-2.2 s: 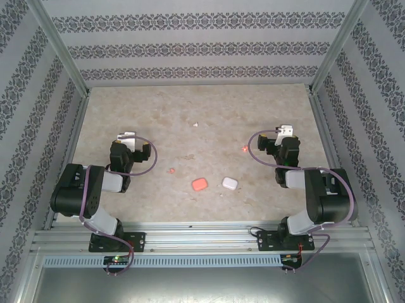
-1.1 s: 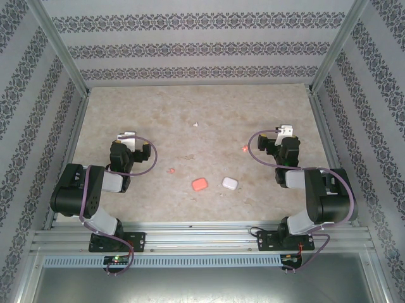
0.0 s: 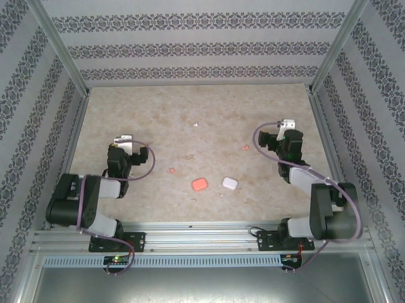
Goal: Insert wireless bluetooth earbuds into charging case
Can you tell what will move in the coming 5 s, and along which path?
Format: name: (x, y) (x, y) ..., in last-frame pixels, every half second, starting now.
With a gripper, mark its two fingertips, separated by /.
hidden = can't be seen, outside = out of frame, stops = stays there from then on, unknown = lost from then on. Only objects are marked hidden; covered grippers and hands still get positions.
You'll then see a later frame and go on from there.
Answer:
pink earbud charging case: (199, 184) (199, 184) hidden (199, 184) (200, 184) (201, 184) (201, 165) (201, 151) (203, 147) (205, 143) (204, 138)
robot's left gripper: (120, 142)/(142, 143) (116, 133)/(136, 131) (138, 159)/(160, 158) (138, 164)/(160, 163) (145, 166)/(163, 165) (147, 164)/(164, 163) (154, 159)/(169, 159) (180, 152)/(192, 162) (194, 144)/(202, 152) (200, 140)/(205, 144) (202, 139)/(204, 140)
robot's right gripper: (264, 131)/(286, 132) (219, 150)/(238, 147) (185, 192)/(205, 184) (190, 188)/(209, 182) (192, 186)/(207, 182) (194, 187)/(207, 183) (192, 172)/(204, 172) (195, 140)/(205, 144) (194, 138)/(204, 142) stops

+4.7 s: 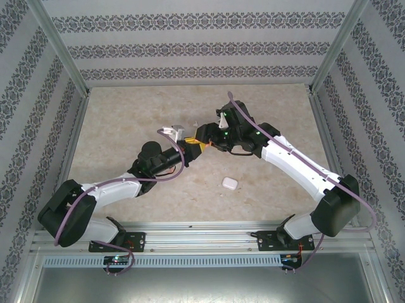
pink earbud charging case: (206, 141) (204, 136) (202, 130) (200, 124) (198, 123) (196, 129) (191, 137) (188, 136) stops
robot's left gripper: (202, 140)/(204, 142) (200, 134)/(202, 136) (199, 125)/(200, 127) (200, 125)/(200, 126) (198, 123)/(199, 124) (184, 122)/(187, 128) (181, 130)/(182, 139) (183, 134)/(184, 140) (185, 133)/(185, 137) (185, 134)/(185, 139) (184, 137)/(185, 139)
robot's right gripper: (196, 137)/(205, 142) (199, 130)/(211, 135) (210, 117)/(215, 120) (201, 120)/(203, 121) (201, 121)/(202, 122) (200, 127)/(201, 127) (193, 137)/(194, 135) (191, 134)/(192, 132) (188, 134)/(189, 132) stops

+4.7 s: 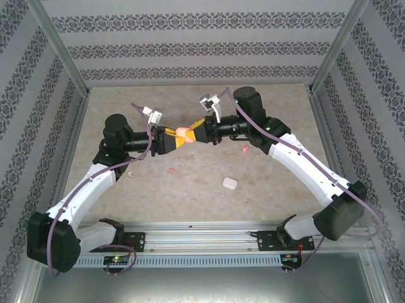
pink earbud charging case: (185, 135) (185, 135) (185, 134) (185, 134) (185, 136) (181, 141) (177, 144) (170, 150) (163, 156) (160, 160) (162, 161)
robot's left gripper: (184, 136)/(185, 139) (184, 136)/(184, 139) (184, 135)/(184, 139) (184, 134)/(185, 138) (184, 137)/(184, 139) (180, 146)/(181, 148) (174, 147)/(176, 150) (161, 153)/(164, 155) (156, 158)/(159, 161) (158, 165)/(161, 168) (159, 165)/(161, 168)
robot's right gripper: (188, 133)/(189, 131) (187, 133)/(188, 131) (187, 133)/(188, 131) (187, 133)/(188, 131) (187, 135)/(188, 131) (185, 136)/(188, 132) (186, 132)/(193, 129) (191, 135)/(200, 136) (172, 169)/(178, 171) (167, 172)/(172, 173) (168, 174)/(173, 175)

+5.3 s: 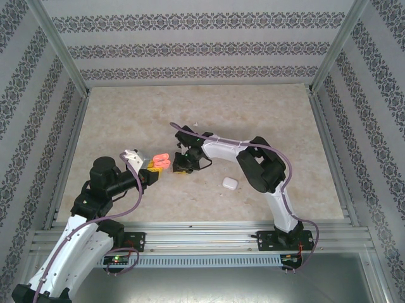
pink earbud: (171, 170) (171, 170) (171, 170) (172, 170) (174, 170) hidden (181, 167) (181, 167) (181, 167) (182, 167) hidden
robot's right gripper: (175, 172)/(179, 172) (182, 167)/(189, 167) (165, 169)/(175, 170) (170, 169)/(174, 170) (176, 167)/(178, 167) (179, 166)/(183, 165) (191, 159)/(200, 157) (175, 160)/(183, 160) (177, 165)/(186, 165) (179, 167)/(184, 167) (181, 168)/(183, 168)

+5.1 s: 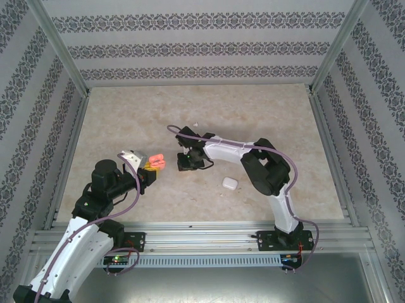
pink earbud charging case: (157, 162) (157, 162) (159, 163) (163, 162) (163, 162) (163, 162) (164, 163) stops
pink earbud: hidden hidden hidden (188, 154) (189, 162) (190, 172) (199, 175) stops
robot's left gripper: (155, 167)/(158, 169) (155, 167)/(158, 168) (156, 167)/(159, 169) (162, 166)/(165, 168) (162, 166)/(164, 168) (161, 166)/(164, 168) (162, 166)/(165, 168) stops
robot's right gripper: (181, 169)/(184, 168) (186, 167)/(190, 167) (190, 167)/(192, 167) (191, 149)/(191, 149) (191, 166)/(191, 165) (191, 171)/(196, 167) (200, 172)/(207, 168) (200, 168)/(208, 169) (196, 174)/(204, 177) (195, 174)/(202, 176) (196, 173)/(200, 175)

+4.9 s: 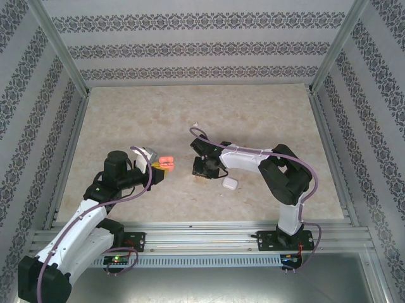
pink earbud charging case: (166, 164) (168, 163) (172, 159) (178, 150) stops
pink earbud: (199, 176) hidden hidden (185, 145) hidden hidden hidden hidden hidden hidden (175, 148)
robot's left gripper: (165, 167)/(167, 169) (166, 167)/(168, 169) (171, 163)/(172, 165) (177, 153)/(178, 155) (177, 149)/(179, 152) (177, 149)/(179, 152) (177, 149)/(179, 152) (177, 150)/(179, 153) stops
robot's right gripper: (196, 174)/(200, 175) (198, 170)/(201, 170) (200, 146)/(203, 145) (186, 144)/(188, 142) (178, 144)/(180, 141) (173, 144)/(175, 142) (172, 145)/(174, 143) (173, 149)/(176, 145) (173, 151)/(176, 146) (172, 153)/(175, 148) (171, 155)/(176, 148)

